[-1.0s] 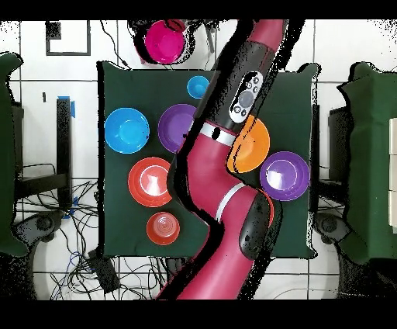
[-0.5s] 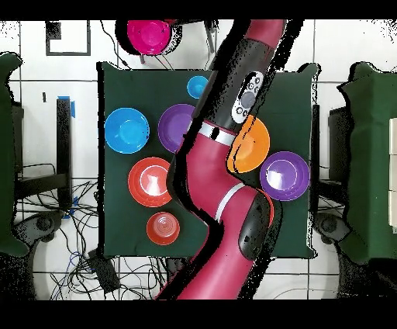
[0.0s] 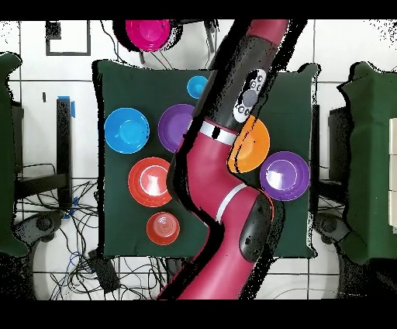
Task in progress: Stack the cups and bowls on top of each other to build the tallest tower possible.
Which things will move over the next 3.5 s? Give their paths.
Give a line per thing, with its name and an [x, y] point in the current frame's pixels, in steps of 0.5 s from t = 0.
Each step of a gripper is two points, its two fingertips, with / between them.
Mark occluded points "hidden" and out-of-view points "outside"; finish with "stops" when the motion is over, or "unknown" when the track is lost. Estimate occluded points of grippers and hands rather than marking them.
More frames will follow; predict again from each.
pink bowl: [148, 29] [153, 29] [161, 29] [172, 26] [182, 25] [188, 26] [191, 32] [189, 34]
gripper: [149, 2]/[149, 2] [155, 4]/[155, 4] [165, 4]/[165, 4] [178, 0]/[178, 0] [189, 0]/[189, 0] [195, 1]/[195, 1] [197, 8]/[197, 8] [194, 12]/[194, 12]

